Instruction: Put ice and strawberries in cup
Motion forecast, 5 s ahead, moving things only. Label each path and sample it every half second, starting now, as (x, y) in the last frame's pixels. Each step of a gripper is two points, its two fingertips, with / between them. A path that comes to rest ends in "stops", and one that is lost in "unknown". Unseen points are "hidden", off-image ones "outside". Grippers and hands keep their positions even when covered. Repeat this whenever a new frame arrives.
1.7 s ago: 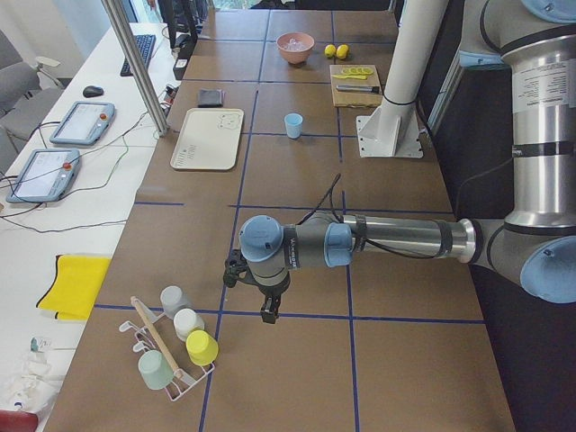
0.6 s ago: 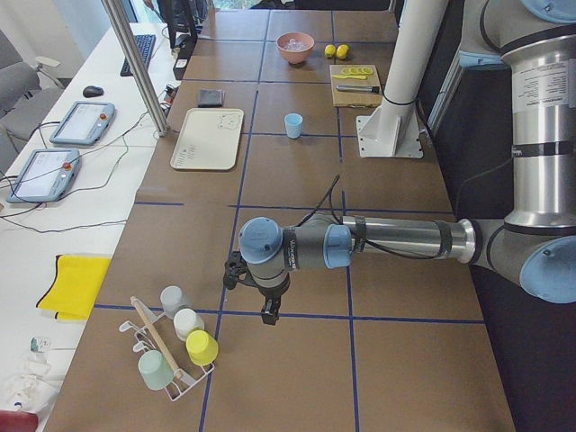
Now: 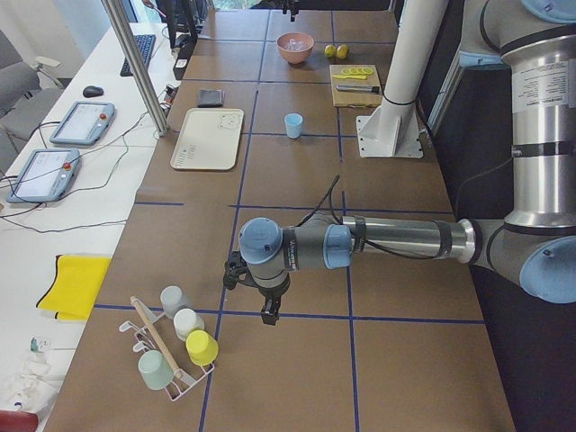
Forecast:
clear ice cube: (293, 47) (293, 47) (293, 47) (293, 47) (293, 47) (293, 47) (293, 46) (292, 45) (290, 55) (288, 65) (285, 75)
robot's right gripper: (293, 21)/(286, 15) (294, 37)/(287, 30) (292, 45)/(286, 38) (293, 47)/(287, 41) (294, 49)/(289, 43) (295, 49)/(291, 44) (296, 50)/(293, 47) (294, 46)/(292, 45) (286, 39)/(285, 38) (281, 49)/(280, 48) (288, 80)/(287, 78)

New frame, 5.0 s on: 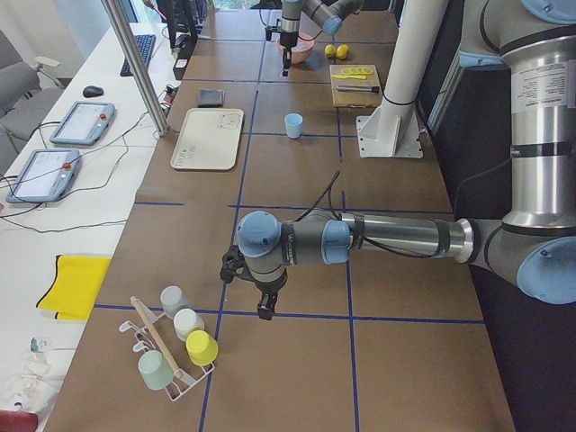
clear ice cube: (285, 75) (292, 93) (298, 111) hidden hidden hidden hidden hidden hidden hidden hidden
robot's right gripper: (288, 80)/(287, 78) (295, 105)/(295, 103) (300, 115)/(300, 113) (300, 117)/(300, 111) (293, 102)/(292, 90) (286, 66)/(283, 56) (286, 41)/(283, 32) (291, 39)/(288, 31) (292, 42)/(290, 34) (292, 43)/(291, 36) (295, 45)/(293, 38)

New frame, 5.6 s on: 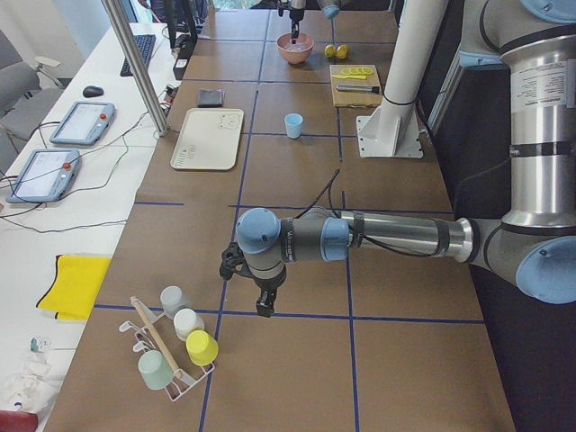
clear ice cube: (293, 43) (288, 45) (283, 47) (284, 61) (291, 88) (297, 110) hidden hidden hidden hidden hidden
robot's right gripper: (295, 44)/(294, 40) (293, 42)/(292, 39) (284, 42)/(284, 39) (284, 73)/(283, 70) (293, 101)/(294, 96) (300, 112)/(300, 108) (301, 115)/(301, 106) (297, 109)/(298, 96) (295, 73)/(292, 63) (295, 47)/(290, 38) (299, 41)/(295, 32)

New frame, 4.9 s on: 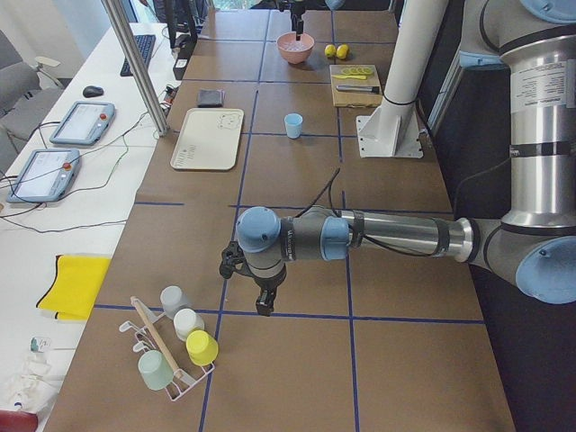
clear ice cube: (300, 46) (300, 46) (300, 46) (300, 46) (300, 46) (300, 46) (300, 46) (300, 46) (299, 49) (296, 61) (293, 74)
robot's right gripper: (299, 41)/(294, 32) (297, 44)/(295, 36) (298, 46)/(296, 38) (300, 46)/(298, 38) (300, 46)/(299, 39) (300, 47)/(299, 41) (301, 48)/(300, 42) (302, 48)/(300, 43) (301, 46)/(300, 44) (291, 43)/(291, 40) (286, 62)/(286, 60)

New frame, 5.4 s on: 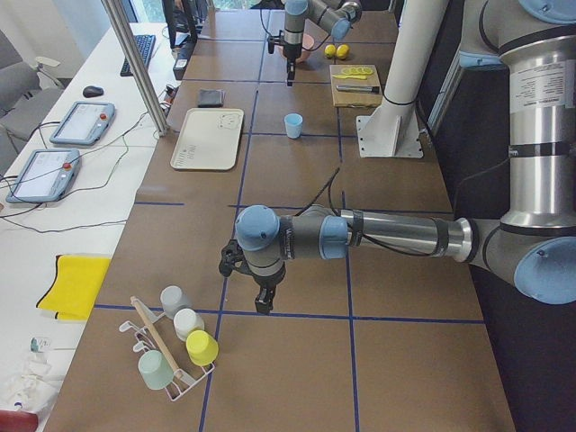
clear ice cube: (290, 85) (293, 96) (296, 107) (298, 112) hidden hidden hidden hidden hidden hidden hidden
robot's left gripper: (269, 307)/(279, 276) (269, 307)/(279, 276) (269, 306)/(279, 275) (269, 306)/(279, 275) (268, 304)/(279, 273) (265, 296)/(276, 266) (251, 283)/(266, 254) (236, 266)/(255, 240) (246, 245)/(261, 221) (263, 244)/(273, 220) (277, 251)/(284, 229)
robot's right gripper: (291, 86)/(290, 83) (297, 108)/(297, 104) (298, 112)/(298, 108) (300, 115)/(300, 105) (294, 108)/(294, 96) (275, 69)/(274, 59) (271, 25)/(266, 17) (288, 2)/outside outside stops

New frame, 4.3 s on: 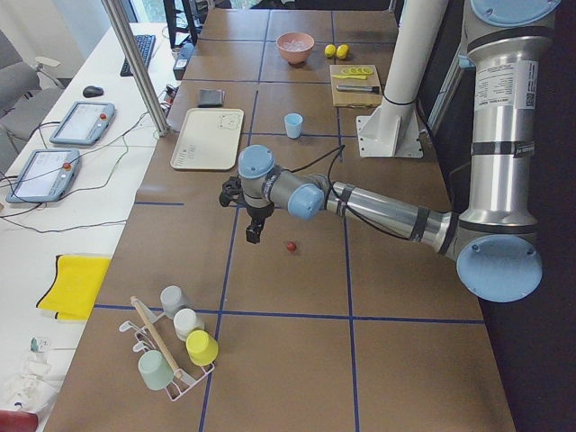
red strawberry: (291, 247) (291, 247) hidden hidden hidden hidden hidden (288, 207) (285, 166) (301, 130) (300, 113)
robot's left gripper: (258, 241)/(269, 217) (272, 249)/(280, 225) (283, 253)/(288, 230) (288, 256)/(294, 234) (289, 255)/(295, 235) (291, 251)/(294, 242) (291, 243)/(293, 235) (288, 209)/(290, 202) (287, 160)/(288, 154) (305, 131)/(304, 126) (299, 112)/(298, 108)

